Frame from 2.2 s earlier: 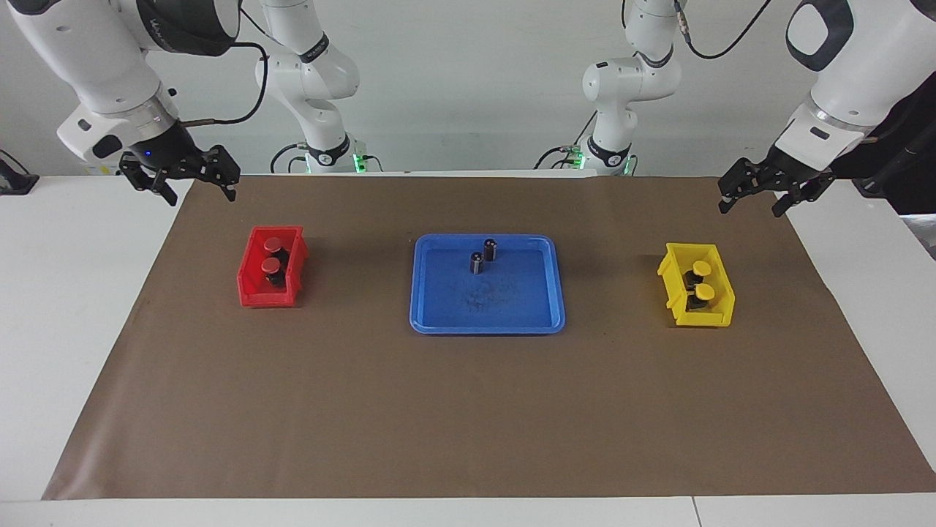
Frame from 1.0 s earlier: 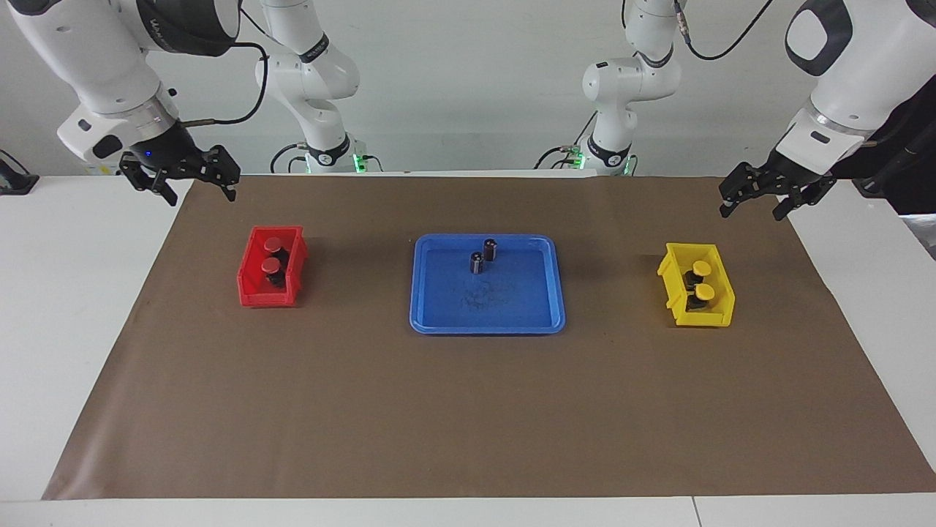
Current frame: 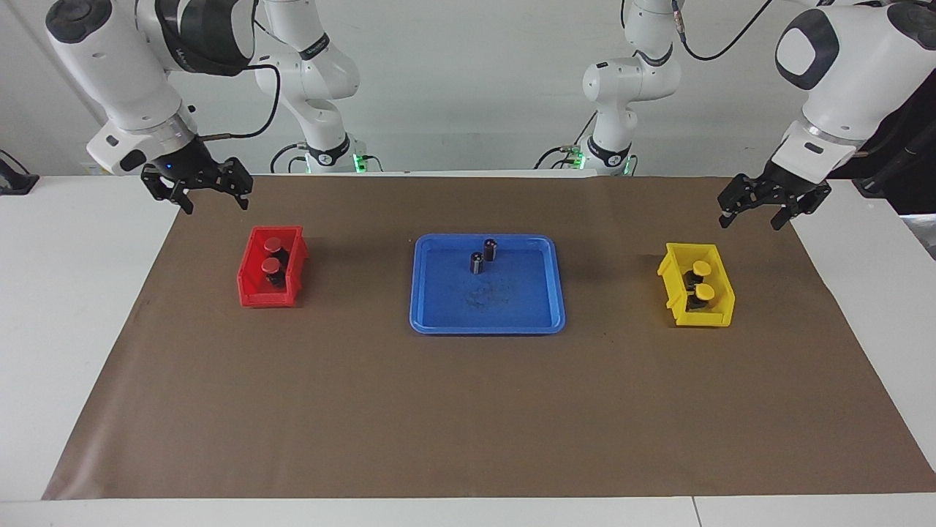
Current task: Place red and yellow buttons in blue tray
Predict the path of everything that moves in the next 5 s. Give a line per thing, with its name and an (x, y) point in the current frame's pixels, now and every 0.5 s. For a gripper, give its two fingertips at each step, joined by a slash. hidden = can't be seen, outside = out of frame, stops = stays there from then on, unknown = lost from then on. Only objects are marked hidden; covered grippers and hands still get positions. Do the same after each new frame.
red push button: (273, 272) (273, 272) (273, 272) (273, 272) (273, 272) (273, 272) (273, 272) (273, 272) (273, 272) (272, 268) (310, 264)
robot's left gripper: (727, 224)/(775, 226) (720, 227)/(767, 228) (720, 226)/(767, 227) (720, 226)/(768, 227) (720, 226)/(768, 227) (720, 226)/(768, 227) (714, 234)/(759, 235) (701, 262)/(741, 262) (703, 293)/(733, 293) (696, 296)/(725, 296) (693, 295)/(720, 294)
robot's right gripper: (192, 210)/(243, 206) (191, 210)/(243, 206) (191, 210)/(243, 206) (191, 210)/(243, 206) (193, 210)/(244, 206) (227, 241)/(273, 236) (249, 261)/(283, 258) (251, 270)/(279, 268) (257, 273)/(282, 271) (262, 273)/(280, 271) (270, 256)/(291, 255)

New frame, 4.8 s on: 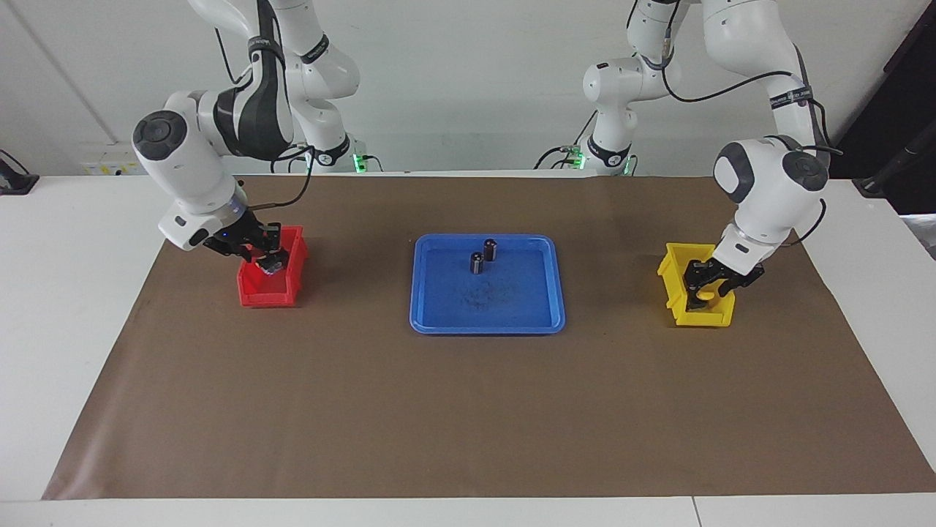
red push button: (268, 261) (372, 269) (457, 285) (470, 294) stops
yellow push button: (701, 297) (701, 297) (710, 292) (668, 281) (577, 282) (518, 288) (506, 295) stops
robot's left gripper: (693, 295)/(722, 295) (697, 295)/(716, 295) (714, 286)/(732, 285) (659, 274)/(678, 272) (566, 278)/(584, 274) (507, 284)/(524, 281) (499, 292)/(516, 289) (499, 295)/(516, 292) (494, 295)/(523, 289) (571, 281)/(611, 274) (688, 287)/(729, 284)
robot's right gripper: (251, 260)/(271, 258) (366, 268)/(386, 267) (448, 286)/(466, 285) (461, 294)/(480, 293) (391, 288)/(429, 288) (266, 258)/(301, 255) (258, 248)/(289, 246) (250, 248)/(277, 245) (256, 249)/(280, 247) (262, 250)/(285, 248) (266, 248)/(283, 246)

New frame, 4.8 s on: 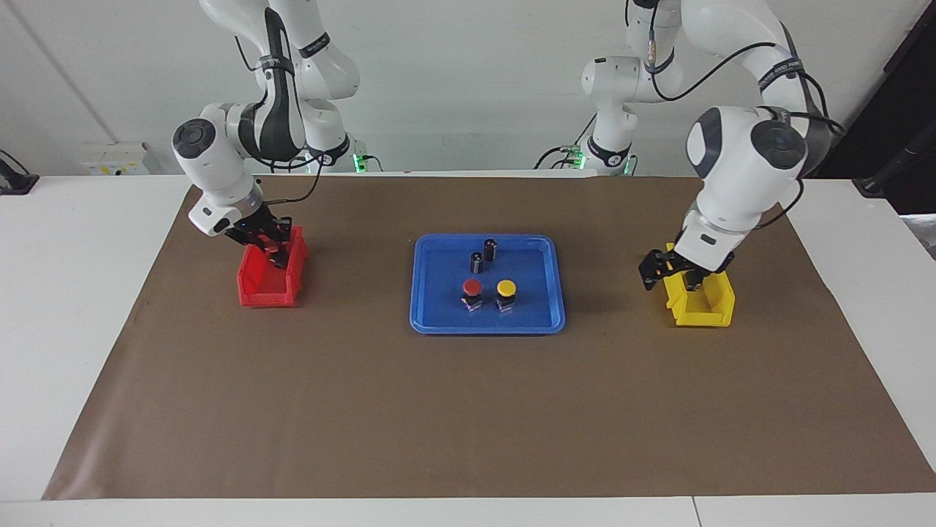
red push button: (276, 252) (296, 255) (387, 272) (430, 296) (436, 302) stops
yellow push button: (696, 275) (696, 275) (696, 275) (696, 275) (696, 275) (696, 275) (696, 275) (700, 272) (650, 260) (567, 284) (542, 294)
robot's left gripper: (651, 287)/(693, 283) (700, 278)/(741, 278) (689, 265)/(727, 267) (696, 263)/(727, 264) (692, 265)/(718, 265) (690, 268)/(716, 269) (691, 270)/(713, 270) (696, 267)/(713, 268) (653, 249)/(672, 247) (551, 281)/(568, 278) (534, 288)/(551, 285)
robot's right gripper: (266, 250)/(283, 249) (266, 242)/(287, 239) (380, 267)/(400, 265) (421, 293)/(439, 292) (429, 298)/(446, 296) (416, 298)/(448, 296) (316, 267)/(364, 273) (192, 210)/(245, 216) (154, 189)/(205, 194) (163, 191)/(214, 196) (177, 193)/(229, 196)

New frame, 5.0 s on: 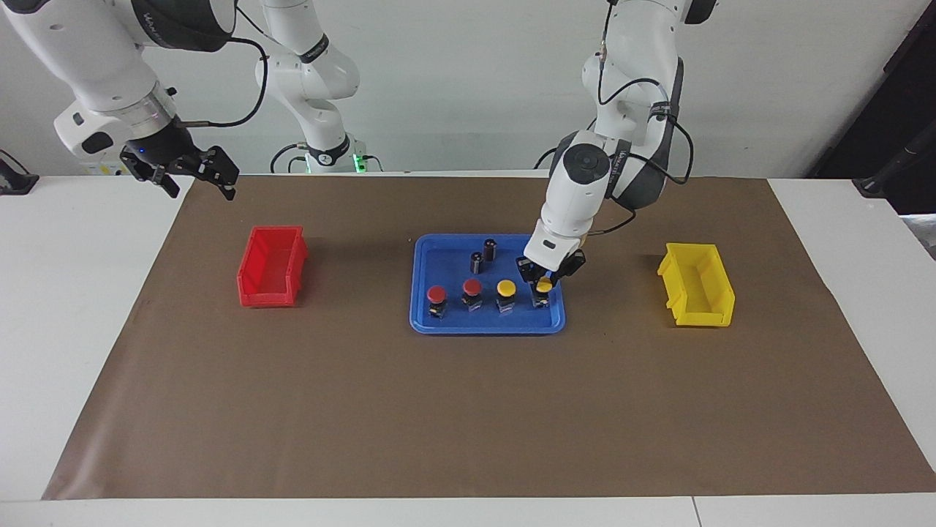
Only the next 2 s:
robot's left gripper: (534, 288)/(551, 285) (524, 291)/(543, 288) (526, 282)/(566, 277) (601, 259)/(644, 258) (686, 213)/(734, 213)

